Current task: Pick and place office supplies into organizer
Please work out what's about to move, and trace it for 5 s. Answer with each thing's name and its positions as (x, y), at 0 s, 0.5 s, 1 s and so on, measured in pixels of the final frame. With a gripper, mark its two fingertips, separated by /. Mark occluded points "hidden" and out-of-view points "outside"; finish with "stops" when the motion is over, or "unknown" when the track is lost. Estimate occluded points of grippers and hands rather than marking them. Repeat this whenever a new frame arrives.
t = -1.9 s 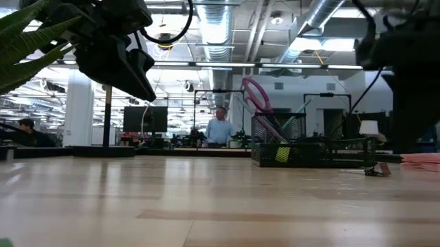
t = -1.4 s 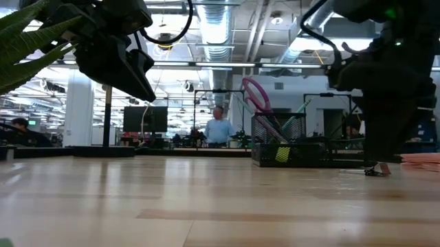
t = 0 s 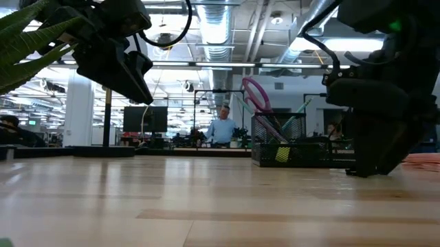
black binder clip: (360, 172) (360, 172) (356, 169) (337, 155) (317, 141) (306, 136) (309, 143) stops
robot's right gripper: (365, 181)/(384, 178) (350, 173)/(377, 174) (352, 172)/(368, 174) (329, 158)/(343, 162) (293, 131)/(306, 132) (295, 132)/(312, 131) (302, 137)/(318, 136) (303, 121)/(307, 122) (305, 136)/(305, 136) (301, 132)/(301, 132) (290, 121)/(290, 121)

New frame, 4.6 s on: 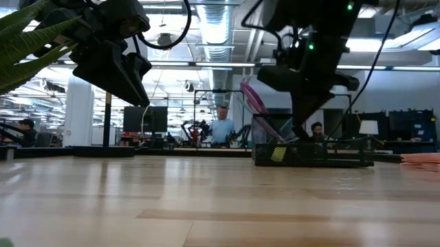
robot's left gripper: (146, 105)/(139, 103) (145, 105)/(138, 104) (145, 105)/(138, 104) (143, 108)/(135, 107) (142, 108)/(135, 107) (142, 108)/(135, 107) (141, 109)/(134, 107) (157, 56)/(144, 51) (165, 62)/(155, 58) (162, 70)/(153, 65) (145, 88)/(134, 85)
robot's right gripper: (296, 126)/(296, 126) (290, 121)/(290, 121) (272, 129)/(272, 129) (269, 139)/(269, 139) (277, 152)/(277, 152) (262, 97)/(262, 97) (286, 115)/(286, 115) (410, 70)/(410, 70) outside outside outside

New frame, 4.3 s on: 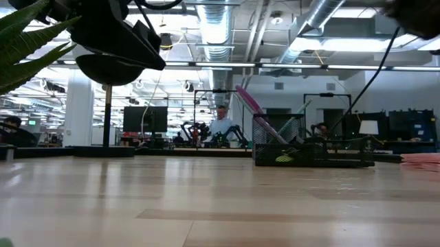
small binder clip: hidden hidden hidden hidden hidden hidden hidden hidden (339, 149) (282, 132) (277, 138)
robot's left gripper: (163, 67)/(154, 62) (151, 81)/(141, 76) (141, 92)/(129, 89) (140, 93)/(128, 90) (133, 101)/(121, 100) (131, 104)/(118, 102) (131, 103)/(118, 102) (131, 103)/(119, 101) (132, 103)/(119, 101) (130, 105)/(117, 103) (121, 114)/(109, 113)
robot's right gripper: outside outside outside outside outside outside outside outside (316, 143)/(335, 145) (264, 132)/(279, 133) (262, 131)/(280, 133)

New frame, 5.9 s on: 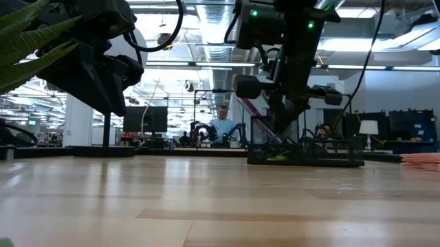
pink sticky note pad: (423, 162) (423, 162) (423, 162) (423, 162) (423, 162) (423, 162) (423, 162) (423, 162) (423, 162) (391, 138) (350, 108)
robot's left gripper: (122, 114)/(110, 112) (120, 115)/(108, 114) (119, 116)/(106, 115) (115, 120)/(102, 119) (117, 120)/(106, 119) (118, 119)/(108, 117) (110, 115)/(98, 112) (112, 113)/(100, 110) stops
robot's right gripper: (275, 133)/(278, 133) (295, 133)/(295, 133) (285, 153)/(285, 153) (281, 111)/(281, 111) (364, 104)/(364, 104) (425, 112)/(427, 106) (437, 138)/outside (431, 158)/outside outside outside (379, 95)/(379, 95)

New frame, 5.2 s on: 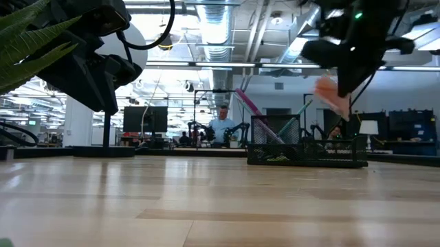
small binder clip: (288, 154) (288, 154) (292, 154) (297, 154) stops
pink sticky note pad: (333, 96) (337, 116) (335, 127) (335, 135) (336, 152) stops
black mesh desk organizer: (305, 146) (305, 146) (308, 146) (314, 145) stops
robot's left gripper: (113, 112)/(100, 109) (113, 112)/(100, 109) (113, 112)/(100, 109) (113, 112)/(101, 109) (112, 112)/(100, 109) (120, 112)/(109, 110) (130, 18)/(124, 15) (96, 28)/(90, 21) outside outside (81, 2)/outside
robot's right gripper: (343, 95)/(343, 95) (327, 111)/(327, 111) (356, 126)/(356, 126) (347, 126)/(348, 121) (346, 131)/(348, 125) (349, 103)/(354, 96) outside outside/(353, 8) outside/(355, 8) (359, 37)/(352, 45) (360, 39)/(353, 47)

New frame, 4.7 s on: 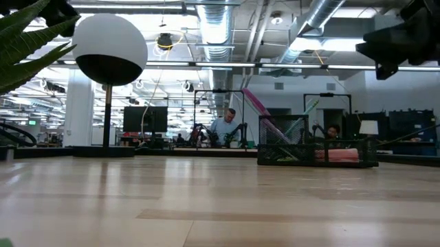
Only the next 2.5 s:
robot's left gripper: outside (85, 4)/outside (80, 30)/(67, 20) (88, 38)/(76, 30) stops

